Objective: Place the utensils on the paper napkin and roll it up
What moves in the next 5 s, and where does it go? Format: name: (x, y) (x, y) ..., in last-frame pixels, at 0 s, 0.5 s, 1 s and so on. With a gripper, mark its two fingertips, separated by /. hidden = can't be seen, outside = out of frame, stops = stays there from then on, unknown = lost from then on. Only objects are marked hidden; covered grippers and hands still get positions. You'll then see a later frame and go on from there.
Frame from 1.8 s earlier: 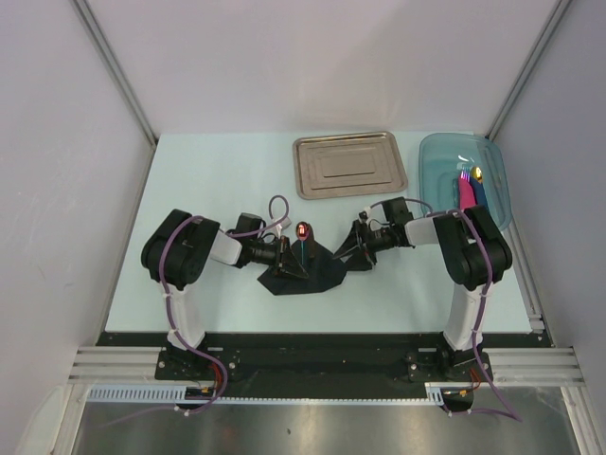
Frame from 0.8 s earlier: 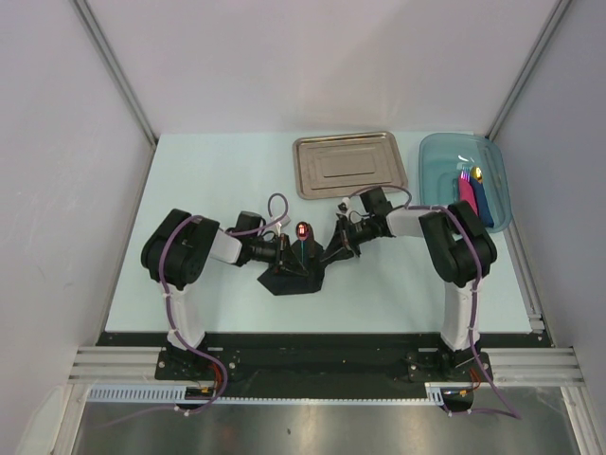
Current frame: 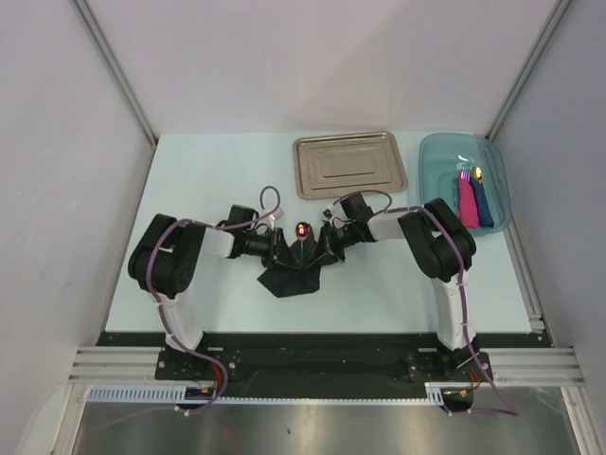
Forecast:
robot's left gripper: (299, 268)/(302, 266) (287, 275)/(294, 271) (287, 277)/(293, 274) (293, 278)/(294, 277) (297, 274)/(297, 274) (297, 274)/(297, 274) (297, 275)/(297, 275) (296, 275)/(296, 275) (282, 265)/(288, 262) stops
robot's right gripper: (307, 266)/(307, 266) (307, 267)/(307, 267) (309, 267)/(309, 267) (309, 264)/(309, 264) (306, 267)/(307, 268) (300, 265)/(300, 265) (296, 266)/(297, 266) (295, 269)/(296, 269) (291, 267)/(296, 270) (285, 262)/(296, 269) (285, 261)/(296, 268)

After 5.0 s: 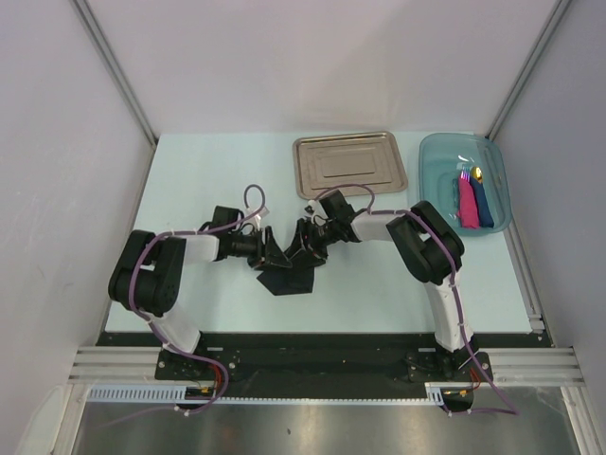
robot's left gripper: (284, 268)/(292, 265) (287, 272)/(287, 272) (284, 273)/(284, 273) (282, 273)/(282, 273) (281, 273)/(281, 273) (258, 268)/(271, 263) (262, 276)/(274, 268) (284, 269)/(293, 263) (273, 273)/(277, 270) (290, 270)/(290, 270) (295, 276)/(295, 276)
robot's right gripper: (285, 261)/(296, 268) (286, 259)/(297, 267) (293, 255)/(302, 261) (300, 256)/(301, 256) (297, 264)/(298, 264) stops

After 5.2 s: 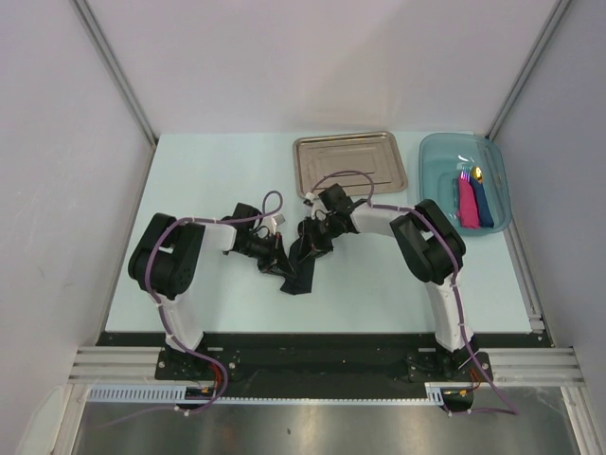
robot's left gripper: (295, 276)/(295, 276) (295, 275)/(295, 275) (294, 274)/(294, 274) (310, 268)/(310, 268) (315, 274)/(315, 274) (316, 275)/(316, 275) (315, 276)/(315, 276) (314, 277)/(315, 277) (298, 255)/(303, 254) (306, 275)/(309, 274) (306, 286)/(307, 286)
robot's right gripper: (298, 261)/(299, 261) (298, 251)/(299, 251) (300, 256)/(300, 256) (300, 257)/(300, 257) (300, 256)/(300, 256) (313, 250)/(313, 250) (307, 251)/(313, 253) (309, 257)/(310, 258) stops

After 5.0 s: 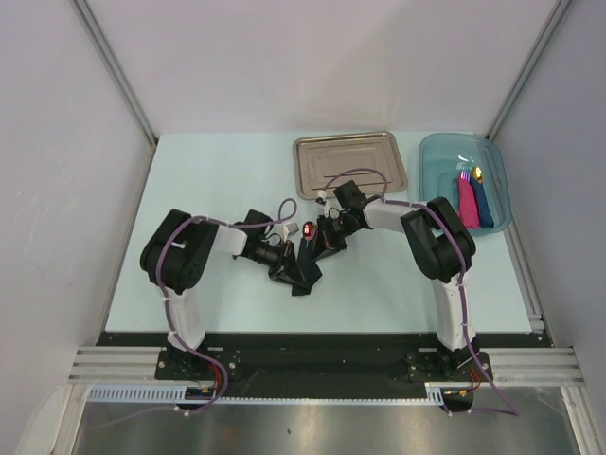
black paper napkin: (307, 267) (306, 267) (306, 267) (307, 268) (308, 268) (309, 269) (309, 269) (309, 268) (307, 255) (305, 239) (297, 216)
iridescent spoon: (307, 252) (307, 252) (307, 252) (307, 252) (307, 252) (307, 252) (307, 252) (306, 251) (306, 242) (303, 225) (294, 198)
dark metal knife: (310, 254) (310, 254) (310, 254) (310, 254) (310, 254) (310, 254) (310, 254) (309, 253) (308, 244) (305, 228) (296, 200)
robot's left gripper: (306, 286)/(307, 286) (306, 286)/(306, 286) (305, 286)/(305, 286) (306, 280)/(307, 279) (312, 279)/(313, 279) (311, 287)/(311, 287) (310, 287)/(311, 286) (303, 267)/(307, 265) (272, 201)/(289, 205) (248, 176)/(270, 185) (251, 192)/(262, 215)
robot's right gripper: (312, 260)/(312, 260) (311, 255)/(322, 258) (311, 261)/(319, 262) (316, 265)/(316, 265) (316, 265)/(316, 265) (313, 261)/(320, 263) (310, 261)/(316, 263) (314, 262)/(314, 262) (312, 247)/(312, 247) (309, 230)/(309, 230) (300, 207)/(300, 207)

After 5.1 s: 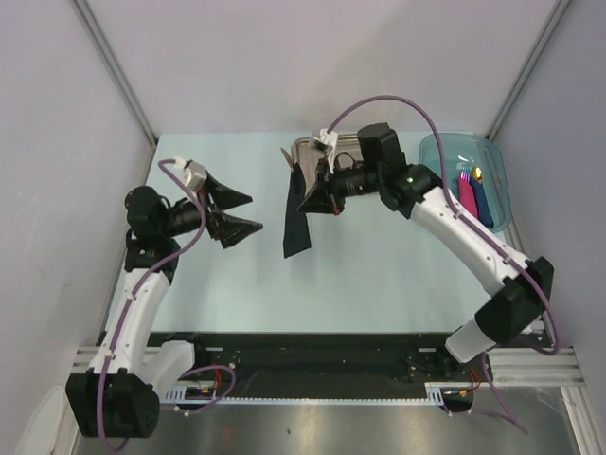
black paper napkin: (296, 213) (294, 240) (292, 262) (294, 261) (295, 254) (295, 243) (295, 235) (294, 226) (301, 188) (299, 179) (298, 177)
iridescent spoon: (293, 195) (286, 224) (281, 248) (282, 249) (281, 243) (280, 232) (280, 224) (279, 214) (283, 175) (282, 166) (280, 165)
dark metal knife: (294, 197) (288, 223) (284, 245) (286, 248) (288, 243) (286, 230) (285, 222) (285, 212) (287, 171) (286, 163) (283, 161)
robot's left gripper: (252, 199)/(262, 223) (276, 238)/(274, 267) (294, 247)/(290, 272) (297, 248)/(295, 259) (297, 249)/(297, 249) (295, 227)/(295, 227) (294, 229)/(294, 229) (298, 222)/(298, 222) (297, 176)/(297, 176) (296, 168)/(296, 168) (296, 169)/(296, 169)
robot's right gripper: (298, 210)/(298, 210) (290, 253)/(290, 253) (289, 257)/(289, 257) (292, 256)/(292, 256) (296, 256)/(296, 242) (303, 257)/(309, 228) (317, 237)/(317, 237) (305, 228)/(305, 228) (337, 178)/(351, 165) (306, 195)/(317, 177) (297, 202)/(307, 183)

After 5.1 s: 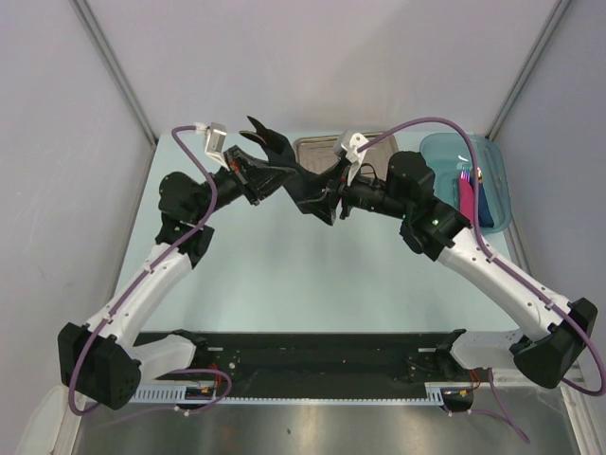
black paper napkin: (298, 176) (297, 179) (295, 180) (293, 182) (292, 181) (292, 179) (292, 177) (293, 175) (293, 170) (293, 159) (292, 149)
iridescent spoon: (279, 165) (280, 165) (280, 165) (280, 166) (280, 163) (280, 159) (280, 156) (281, 154) (282, 148) (281, 139) (279, 129)
dark metal knife: (283, 161) (286, 161) (286, 162) (287, 163) (287, 160) (287, 157) (287, 154) (288, 152) (289, 147) (289, 137) (287, 127)
robot's left gripper: (296, 169)/(296, 169) (300, 174)/(300, 174) (301, 178)/(301, 178) (300, 178)/(300, 178) (284, 165)/(288, 182) (289, 173)/(288, 190) (294, 179)/(293, 188) (294, 182)/(294, 182) (295, 178)/(295, 178) (296, 166)/(296, 166) (295, 156)/(295, 156)
robot's right gripper: (297, 203)/(307, 183) (296, 207)/(304, 187) (294, 206)/(298, 195) (292, 199)/(292, 199) (288, 199)/(289, 199) (289, 196)/(289, 195) (288, 194)/(288, 193) (290, 192)/(290, 191) (292, 198)/(295, 184) (303, 181)/(309, 166) (295, 172)/(298, 167)

